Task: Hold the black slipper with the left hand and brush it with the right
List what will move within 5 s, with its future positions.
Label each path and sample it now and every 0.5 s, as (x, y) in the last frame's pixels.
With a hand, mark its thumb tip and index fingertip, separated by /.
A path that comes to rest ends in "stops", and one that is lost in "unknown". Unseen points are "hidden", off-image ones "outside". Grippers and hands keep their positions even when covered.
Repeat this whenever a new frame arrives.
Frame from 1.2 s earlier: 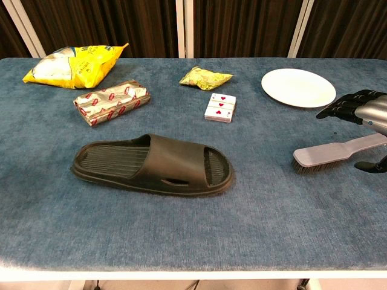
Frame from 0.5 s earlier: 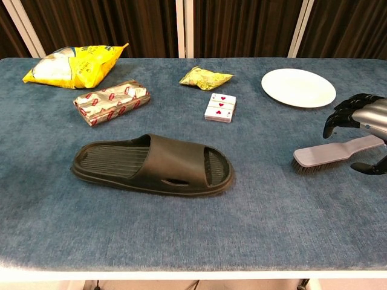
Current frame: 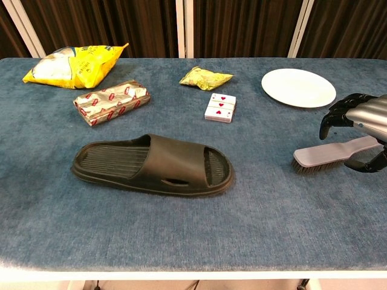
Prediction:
black slipper: (154, 166) (154, 166) (154, 166) (154, 166) (154, 166) (156, 166) (171, 162) (172, 162) (172, 162) (174, 164) (175, 165)
lilac-handled brush: (337, 153) (339, 154) (336, 152) (327, 137) (314, 114) (254, 97) (231, 123) (217, 120) (213, 114) (221, 134) (224, 142)
left robot hand: outside outside outside outside (0, 151)/(14, 121) (51, 169)/(86, 159) (71, 172)/(105, 166) (72, 173)/(107, 169) (74, 172)/(108, 170) (78, 172)/(112, 170) (81, 171)/(114, 170)
right robot hand: (345, 163)/(322, 138) (341, 163)/(323, 144) (337, 162)/(323, 144) (327, 147)/(314, 128) (315, 125)/(301, 103) (258, 106)/(243, 84) (231, 131)/(216, 113) (216, 128)/(202, 111) (212, 122)/(199, 105) (223, 142)/(207, 124) (227, 149)/(209, 131)

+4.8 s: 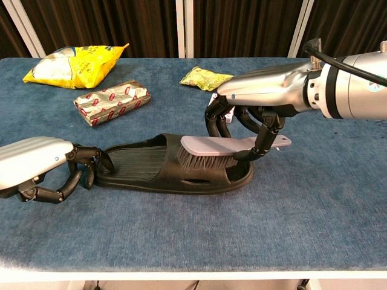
black slipper: (175, 165) (175, 165) (176, 164) (177, 164) (177, 164) (177, 164) (179, 165) (184, 166) stops
lilac-handled brush: (230, 149) (216, 132) (207, 106) (228, 132) (238, 145) (222, 127) (238, 108) (310, 104) (382, 149) (374, 158) (375, 162)
left robot hand: (80, 172)/(113, 169) (82, 171)/(114, 170) (83, 171)/(115, 170) (85, 171)/(116, 171) (86, 171)/(117, 172) (86, 171)/(117, 171) (75, 154)/(108, 149) (50, 111)/(86, 95) outside outside outside
right robot hand: (235, 156)/(215, 138) (216, 140)/(201, 122) (205, 114)/(192, 97) (230, 139)/(213, 122) (240, 152)/(222, 135) (221, 135)/(206, 117) (235, 117)/(222, 97) (310, 115)/(296, 89) (386, 158)/(371, 136) (377, 168)/(360, 147) (382, 172)/(355, 146)

